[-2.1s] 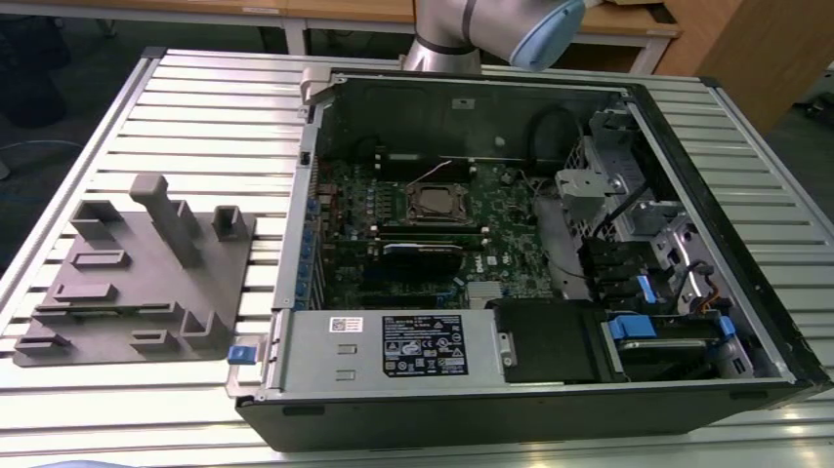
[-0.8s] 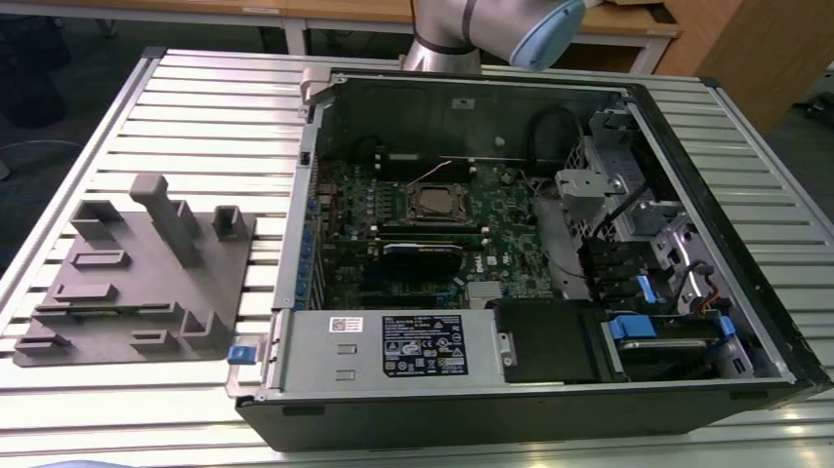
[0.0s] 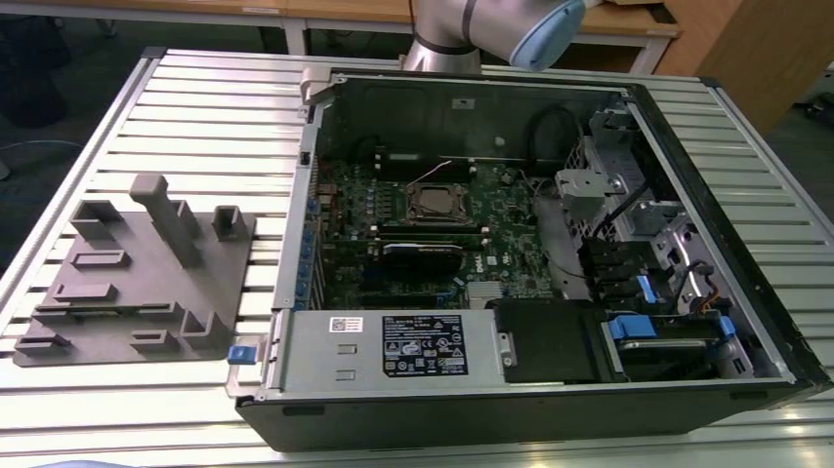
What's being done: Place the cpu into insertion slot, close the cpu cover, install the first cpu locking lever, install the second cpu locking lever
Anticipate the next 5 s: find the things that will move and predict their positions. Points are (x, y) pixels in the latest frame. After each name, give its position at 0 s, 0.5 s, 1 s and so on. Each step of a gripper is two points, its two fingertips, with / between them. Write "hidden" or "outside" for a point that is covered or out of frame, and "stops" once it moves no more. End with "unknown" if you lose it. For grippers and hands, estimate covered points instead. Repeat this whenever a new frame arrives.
gripper: outside outside outside outside outside outside outside outside (487, 2)/(486, 2) (485, 12)/(484, 12) (483, 22)/(482, 22)

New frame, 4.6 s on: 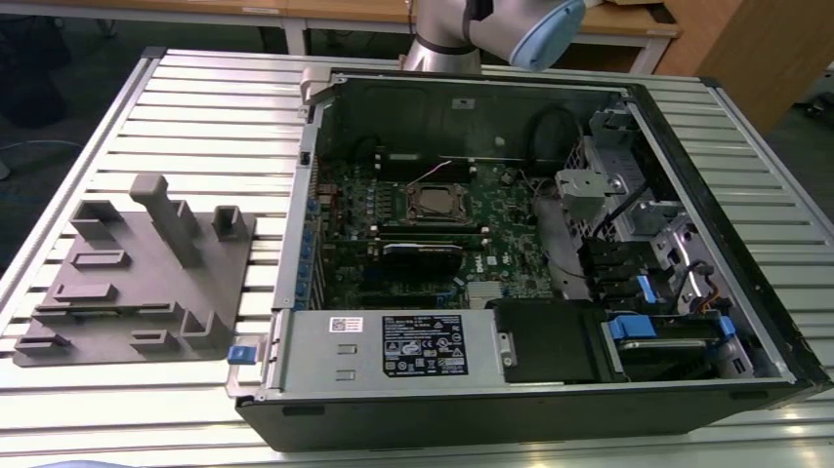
gripper: (484, 14)/(484, 14) (482, 24)/(482, 24) (480, 33)/(480, 33) (479, 42)/(478, 42) (477, 51)/(477, 51) (475, 59)/(475, 59) (474, 67)/(473, 67) (472, 75)/(472, 75) (471, 83)/(470, 83) (469, 90)/(469, 90) (468, 90)/(468, 90)

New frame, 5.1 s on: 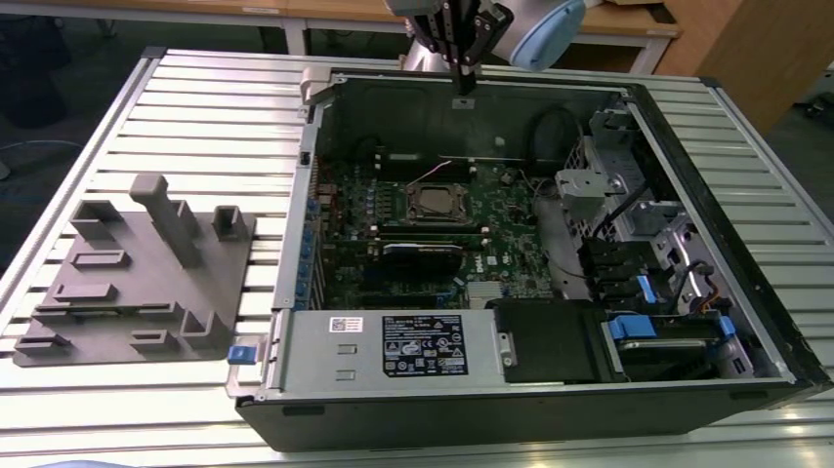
gripper: (468, 90)/(468, 90) (468, 90)/(468, 90) (468, 90)/(468, 90) (463, 92)/(463, 91) (451, 95)/(451, 94) (440, 97)/(439, 96) (438, 97)/(437, 97) (440, 98)/(440, 98) (445, 101)/(445, 100) (450, 103)/(449, 103) (451, 105)/(451, 105)

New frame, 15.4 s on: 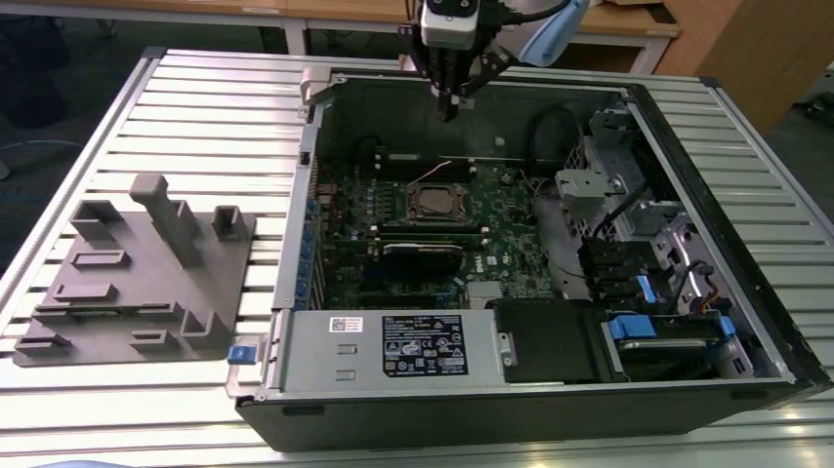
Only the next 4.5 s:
gripper: (450, 118)/(449, 118) (450, 119)/(449, 118) (450, 119)/(449, 119) (450, 119)/(449, 119) (449, 120)/(449, 119) (451, 122)/(450, 121) (452, 124)/(452, 123) (451, 123)/(451, 123) (450, 128)/(450, 128) (449, 135)/(449, 135)

